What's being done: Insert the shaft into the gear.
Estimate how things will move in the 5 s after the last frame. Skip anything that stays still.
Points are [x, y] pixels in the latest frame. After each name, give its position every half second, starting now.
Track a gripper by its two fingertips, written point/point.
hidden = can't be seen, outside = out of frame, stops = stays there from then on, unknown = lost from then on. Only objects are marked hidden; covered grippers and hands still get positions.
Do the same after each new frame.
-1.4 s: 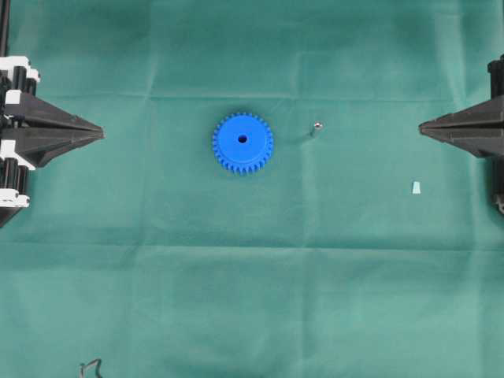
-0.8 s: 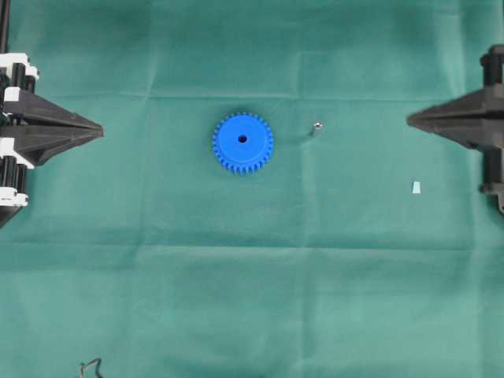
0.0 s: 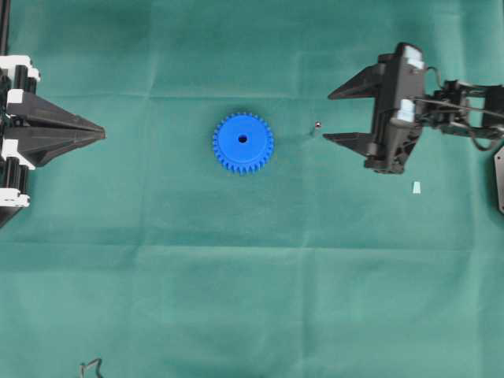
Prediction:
small metal shaft: [317, 128] [317, 128] [317, 128] [317, 128] [322, 117] [298, 115] [268, 117] [243, 120] [236, 129] [236, 133] [238, 135]
right gripper: [328, 97]/[323, 135] [319, 107]/[313, 141] [313, 118]/[311, 132] [312, 120]/[311, 131] [318, 106]/[318, 117] [294, 104]/[293, 116] [262, 106]/[261, 117] [236, 109]/[235, 121] [229, 121]/[229, 131] [230, 125]/[229, 136] [231, 128]/[230, 137]

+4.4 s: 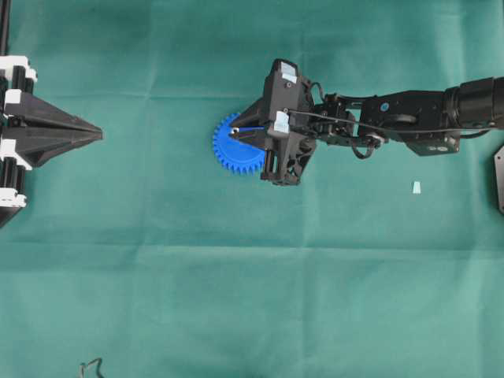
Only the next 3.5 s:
right gripper: [230, 125]/[229, 135] [230, 127]/[229, 136] [233, 132]/[232, 141] [232, 132]/[232, 141] [232, 132]/[232, 142] [236, 124]/[231, 156] [249, 118]/[245, 161] [257, 107]/[254, 154]

